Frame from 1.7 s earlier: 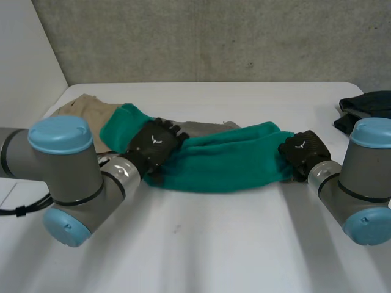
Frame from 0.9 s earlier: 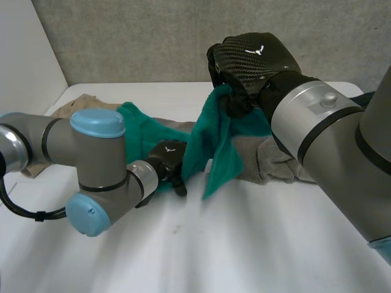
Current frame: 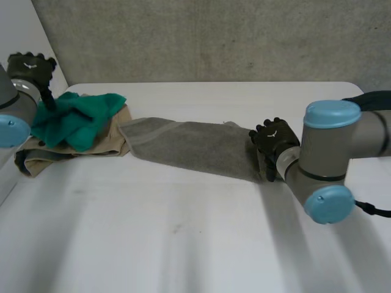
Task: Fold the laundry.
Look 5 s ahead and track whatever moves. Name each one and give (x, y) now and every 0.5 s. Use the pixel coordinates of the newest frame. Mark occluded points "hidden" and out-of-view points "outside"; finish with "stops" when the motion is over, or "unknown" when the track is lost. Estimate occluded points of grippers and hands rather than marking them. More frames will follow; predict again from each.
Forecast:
gray towel: (218, 149) (236, 149) (254, 149) (260, 162) (254, 170) (245, 162) (215, 181) (215, 181) (213, 156) (213, 96) (218, 102)
left robot hand: (52, 109) (113, 131) (175, 153) (200, 182) (190, 192) (195, 174) (178, 179) (111, 203) (108, 145) (91, 51) (105, 75)
right robot hand: (271, 179) (277, 139) (283, 98) (279, 98) (275, 118) (283, 108) (271, 146) (270, 237) (311, 159) (343, 70) (338, 88)

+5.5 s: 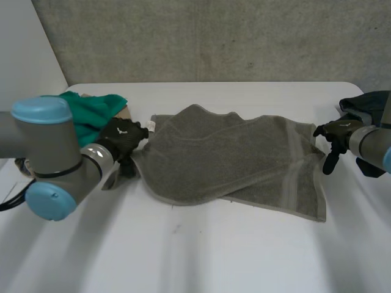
gray towel: (225, 161) (225, 161) (225, 161) (220, 158) (218, 154) (221, 155) (221, 158) (221, 158) (232, 142) (227, 78) (219, 33)
left robot hand: (131, 175) (110, 184) (114, 187) (116, 192) (129, 196) (138, 197) (127, 204) (129, 191) (98, 126) hidden hidden
right robot hand: (327, 172) (334, 213) (300, 215) (304, 188) (329, 146) (351, 132) (347, 146) (344, 154) (378, 137) hidden hidden

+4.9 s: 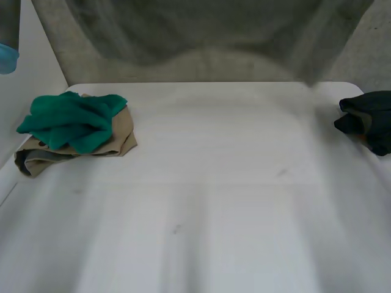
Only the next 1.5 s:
gray towel: (219, 18) (221, 98) (229, 185) (235, 176)
left robot hand: hidden (99, 115) (98, 213) (121, 156)
right robot hand: hidden (350, 115) (379, 216) (358, 166)

